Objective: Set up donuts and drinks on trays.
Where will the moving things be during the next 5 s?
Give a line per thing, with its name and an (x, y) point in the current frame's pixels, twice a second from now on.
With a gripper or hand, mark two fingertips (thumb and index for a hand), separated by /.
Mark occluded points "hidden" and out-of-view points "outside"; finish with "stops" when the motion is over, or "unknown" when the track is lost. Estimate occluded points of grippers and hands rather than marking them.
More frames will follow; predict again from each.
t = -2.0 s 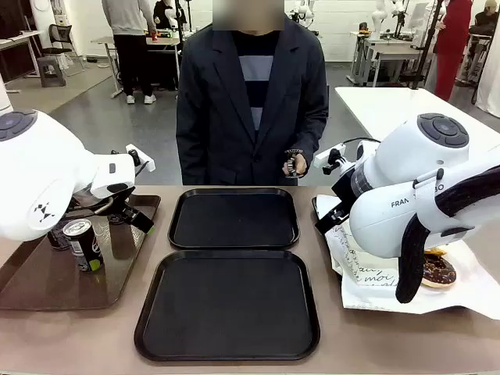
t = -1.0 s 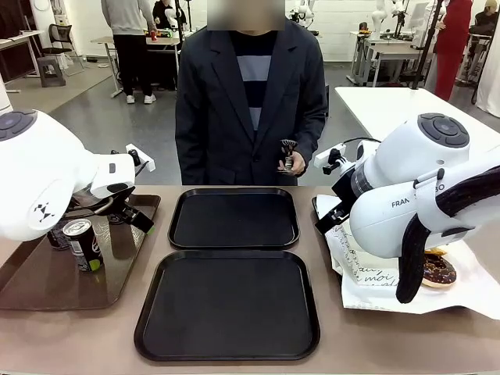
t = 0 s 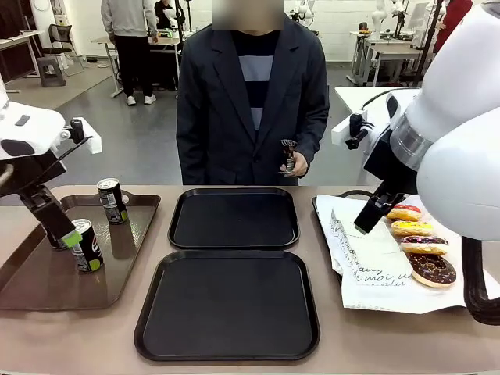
red-glazed donut: (402, 213) (402, 213) (402, 213) (402, 213) (402, 213) (402, 213) (402, 213) (400, 206) (396, 188) (385, 165) (362, 158)
white printed paper holder: (360, 225) (360, 225) (360, 225) (360, 225) (360, 225) (360, 225) (360, 225) (360, 225) (360, 225) (360, 225) (350, 220)
metal tongs: (288, 156) (289, 156) (290, 155) (295, 155) (311, 153) (359, 161) (428, 177) (426, 182) (415, 173) (384, 165) (363, 161)
hand on the left: outside outside outside outside outside outside outside outside (243, 172)/(239, 180) (316, 194)/(316, 206) (326, 207)/(330, 219)
hand on the right: (292, 155)/(281, 168) (293, 155)/(281, 168) (294, 155)/(282, 168) (299, 155)/(289, 167) (316, 150)/(314, 165) (366, 152)/(372, 167) (437, 157)/(451, 171) (436, 164)/(447, 180) (421, 159)/(431, 171) (375, 159)/(382, 172) (357, 156)/(360, 171)
robot's left gripper: (74, 242)/(55, 214) (51, 210)/(42, 205) outside outside outside outside outside outside (12, 169)/outside (47, 214)/(7, 208) (78, 225)/(40, 218)
robot's right gripper: (388, 199)/(361, 229) (413, 190)/(389, 197) (481, 213)/(485, 186) outside outside stops

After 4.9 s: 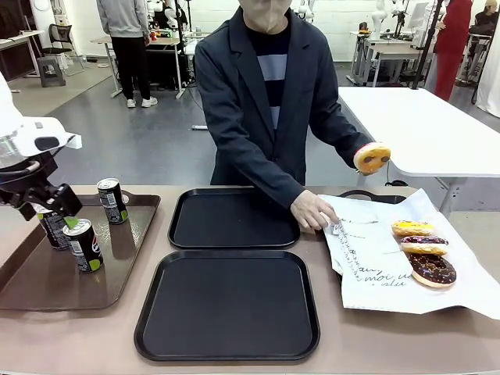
black Pepsi can: (84, 245) (84, 245) (84, 245) (84, 245) (84, 245) (84, 245) (85, 246) (86, 246) (87, 246) (77, 238) (39, 195)
red-glazed donut: (372, 158) (324, 161) (277, 163) (239, 166) (238, 192) (270, 283) (279, 308) (281, 313) stops
white printed paper holder: (359, 223) (316, 206) (274, 189) (239, 175) (240, 205) (270, 294) (279, 317) (280, 321) stops
metal tongs: (370, 161) (337, 160) (304, 158) (277, 155) (295, 146) (304, 147) (298, 150) (290, 152) (288, 159) (301, 160) (324, 161)
hand on the left: (334, 211)/(338, 223) (295, 193)/(297, 205) (256, 175)/(256, 187) (224, 161)/(223, 172) (219, 188)/(220, 203) (245, 272)/(244, 294) outside outside outside outside outside
hand on the right: (362, 156)/(365, 172) (337, 155)/(338, 168) (311, 153)/(312, 164) (291, 152)/(290, 161) (298, 154)/(289, 166) (303, 153)/(293, 166) (297, 154)/(286, 168) (289, 155)/(277, 170) (285, 157)/(274, 172) (294, 156)/(285, 171) (328, 156)/(326, 172)
robot's left gripper: (74, 225)/(35, 218) (74, 225)/(35, 218) (79, 225)/(40, 217) (94, 233)/(50, 228) (98, 238)/(54, 237) (101, 238)/(59, 240) (105, 239)/(65, 242) (103, 246)/(75, 247) (94, 245)/(85, 246) (96, 240)/(70, 240) (61, 194)/(28, 191)

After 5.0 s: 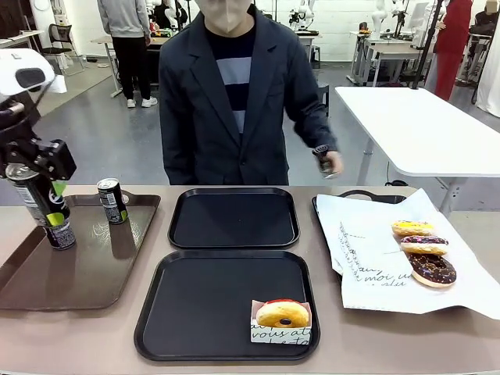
black Pepsi can: (39, 195) (35, 198) (73, 216) (154, 257) (198, 282) (187, 285) (181, 290) (180, 292) stops
yellow-glazed donut: (412, 229) (412, 229) (411, 229) (408, 198) (398, 172) (379, 154) (335, 144) (276, 148) (249, 160) (243, 162) (244, 173)
white printed paper holder: (367, 239) (367, 239) (367, 239) (367, 239) (364, 235) (356, 223) (268, 187) (244, 176) (242, 176) (241, 174) (244, 184)
metal tongs: (324, 161) (429, 188) (432, 201) (416, 184) (398, 168) (377, 155) (345, 150) (300, 150) (279, 155) (281, 144) (296, 145)
hand on the left: outside outside (204, 183)/(198, 188) (257, 183)/(253, 191) (301, 188)/(298, 201) (331, 203)/(328, 220) (253, 174)/(254, 188) (229, 163)/(229, 174) (227, 160)/(226, 172) (226, 160)/(225, 170) (227, 170)/(227, 182)
hand on the right: (328, 156)/(326, 172) (420, 171)/(444, 180) (430, 188)/(451, 195) (409, 173)/(426, 181) (389, 159)/(401, 169) (370, 150)/(377, 162) (352, 147)/(352, 161) (315, 146)/(315, 159) (295, 148)/(297, 157) (294, 144)/(296, 157) (303, 147)/(301, 163)
robot's left gripper: (61, 194)/(28, 191) (57, 197)/(24, 195) (91, 212)/(61, 207) (205, 274)/(182, 261) (220, 289)/(200, 274) (201, 290)/(183, 276) (196, 295)/(178, 281) (194, 298)/(175, 284) (196, 299)/(173, 282) (195, 291)/(164, 269) (175, 267)/(142, 244)

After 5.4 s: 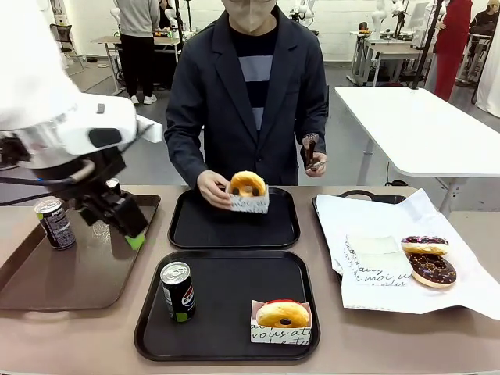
yellow-glazed donut: (247, 188) (268, 213) (271, 217) stops
purple-glazed donut: (424, 246) (424, 246) (424, 246) (424, 246) (424, 246) (424, 246) (424, 246) (424, 246) (408, 223) (391, 200) (375, 177)
white printed paper holder: (248, 198) (268, 223) (272, 227) stops
metal tongs: (312, 153) (314, 154) (306, 156) (290, 155) (282, 155) (329, 166) (388, 180) (447, 194) (422, 187) (397, 180) (372, 173)
hand on the left: (229, 185)/(230, 198) (248, 210)/(251, 224) (227, 175)/(222, 182) outside outside outside outside outside outside outside (222, 162)/(216, 169)
hand on the right: (312, 155)/(307, 170) (314, 155)/(306, 170) (308, 158)/(301, 173) (293, 159)/(287, 174) (287, 159)/(282, 173) (333, 163)/(336, 175) (391, 168)/(404, 178) (449, 173)/(472, 181) (421, 172)/(439, 181) (393, 171)/(406, 182) (365, 170)/(373, 182)
robot's left gripper: (138, 244)/(100, 222) (117, 237)/(75, 221) (118, 236)/(77, 219) (73, 205)/(27, 201) (27, 187)/outside (28, 191)/outside (55, 201)/(10, 207) (70, 208)/(27, 214) (75, 219)/(34, 226) (67, 224)/(45, 227) (69, 223)/(44, 227)

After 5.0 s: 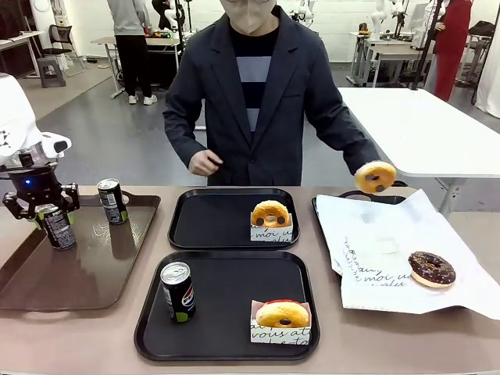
black Pepsi can: (55, 225) (52, 223) (30, 210) (12, 201) (38, 206) (103, 215) (157, 222) (169, 222) (180, 212) (183, 200) (112, 216)
purple-glazed donut: (375, 177) (364, 164) (361, 156) (359, 155) (335, 154) (284, 153) (243, 153) (241, 160) (244, 174) (265, 195) (270, 202)
white printed paper holder: (374, 253) (374, 253) (374, 252) (365, 242) (331, 217) (278, 193) (237, 173) (241, 171) (246, 182) (266, 201) (270, 207)
metal tongs: (372, 173) (354, 168) (349, 164) (347, 163) (332, 161) (299, 155) (275, 148) (285, 136) (308, 141) (318, 144) (318, 145)
hand on the left: (222, 162)/(216, 169) (293, 182)/(295, 194) (343, 223)/(349, 240) (342, 223)/(348, 243) (312, 196)/(316, 216) (261, 175)/(263, 191) (222, 158)/(222, 171) (224, 156)/(226, 168) (229, 168)/(231, 180) (248, 189)/(251, 202) (242, 191)/(238, 201)
hand on the right: (365, 170)/(373, 182) (349, 165)/(348, 178) (346, 162)/(344, 176) (344, 162)/(342, 176) (331, 159)/(331, 173) (306, 151)/(309, 163) (287, 143)/(292, 156) (295, 141)/(294, 156) (310, 147)/(304, 161) (317, 147)/(309, 162) (316, 147)/(308, 163)
robot's left gripper: (69, 223)/(44, 227) (67, 223)/(43, 227) (45, 201)/(13, 205) (23, 196)/outside (27, 198)/outside (97, 211)/(67, 207) (178, 226)/(153, 217) (185, 225)/(160, 217) (190, 220)/(165, 213) (208, 198)/(186, 193) (126, 217)/(100, 212)

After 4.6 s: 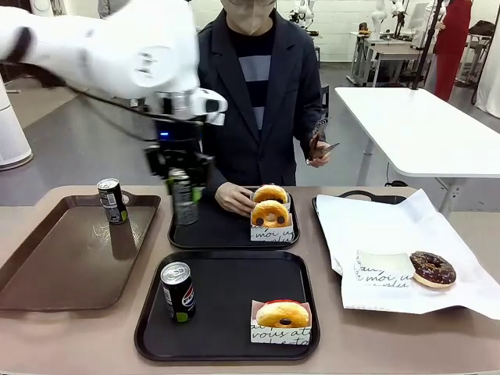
black Pepsi can: (184, 198) (116, 215) (139, 209) (161, 207) (183, 206) (196, 203) (165, 196) (135, 201) (141, 205) (176, 202) (204, 194)
chocolate sprinkle donut: (432, 270) (432, 270) (432, 270) (432, 270) (432, 270) (432, 270) (432, 270) (432, 270) (432, 270) (420, 238) (320, 132)
white printed paper holder: (384, 270) (384, 270) (384, 270) (384, 270) (384, 270) (383, 264) (353, 226) (250, 162) (238, 146) (241, 148) (249, 150)
metal tongs: (320, 144) (315, 145) (306, 147) (315, 146) (324, 145) (333, 145) (348, 153) (387, 193) (418, 227) (406, 215) (328, 139)
hand on the left: (253, 194)/(255, 206) (242, 191)/(238, 201) outside outside outside (359, 242)/(367, 259) (330, 211)/(337, 226) (233, 153)/(234, 164) (223, 139)/(224, 150) (225, 140)/(227, 151) (233, 141)/(237, 152)
hand on the right: (317, 146)/(309, 162) (313, 148)/(306, 164) (305, 150)/(298, 167) (310, 146)/(306, 164) (314, 143)/(313, 161) (321, 141)/(320, 159) (335, 145)/(335, 164) (369, 167)/(377, 185) (402, 199)/(415, 209) (390, 192)/(404, 203) (330, 138)/(331, 150)
robot's left gripper: (196, 200)/(174, 194) (125, 217)/(99, 212) (161, 207)/(137, 203) (206, 201)/(183, 199) (207, 203)/(184, 200) (217, 208)/(195, 204) (172, 197)/(149, 191) (150, 205)/(126, 198) (155, 207)/(132, 200) (185, 205)/(164, 199) (215, 196)/(195, 193)

